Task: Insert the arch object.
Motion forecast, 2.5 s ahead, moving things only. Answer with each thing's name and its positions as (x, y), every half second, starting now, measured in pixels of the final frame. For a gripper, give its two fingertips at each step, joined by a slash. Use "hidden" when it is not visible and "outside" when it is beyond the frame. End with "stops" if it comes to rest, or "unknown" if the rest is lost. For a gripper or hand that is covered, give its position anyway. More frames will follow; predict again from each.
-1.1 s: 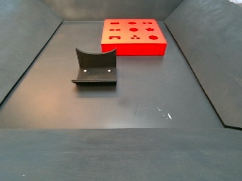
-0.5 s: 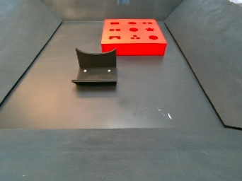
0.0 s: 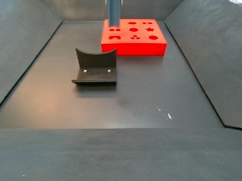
blue arch peg: (114, 12) (113, 17) (114, 20) (115, 23) (116, 26) (113, 32)
robot gripper: (106, 5)/(122, 5) (105, 13)/(121, 13) (106, 17)/(121, 17) (107, 20)/(122, 20) (108, 22)/(122, 22) (106, 30)/(119, 30)

